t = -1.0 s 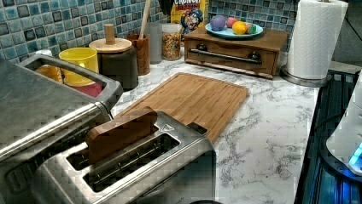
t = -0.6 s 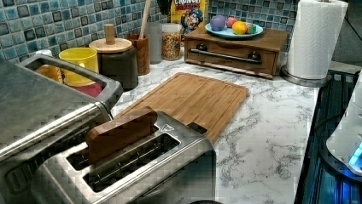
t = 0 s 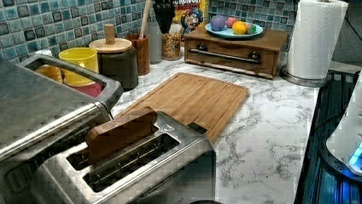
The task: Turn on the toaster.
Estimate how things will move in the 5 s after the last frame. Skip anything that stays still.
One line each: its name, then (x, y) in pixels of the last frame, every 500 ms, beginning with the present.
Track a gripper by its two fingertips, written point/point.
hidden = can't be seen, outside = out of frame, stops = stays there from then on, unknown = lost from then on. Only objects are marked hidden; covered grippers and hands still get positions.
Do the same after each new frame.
brown toy bread slice: (122, 138) (122, 138) (122, 138) (122, 138) (122, 138) (122, 138) (122, 139) (122, 141) (122, 142) (122, 142) (122, 150)
black robot gripper: (166, 34)/(163, 32) (179, 53)/(176, 51) (183, 68)/(179, 66) (196, 83)/(193, 81) (208, 100)/(205, 98) (212, 107)/(210, 105) (209, 116)/(206, 114) (204, 125)/(201, 123) (199, 135)/(196, 132) (201, 135)/(199, 132) (200, 146)/(198, 143)

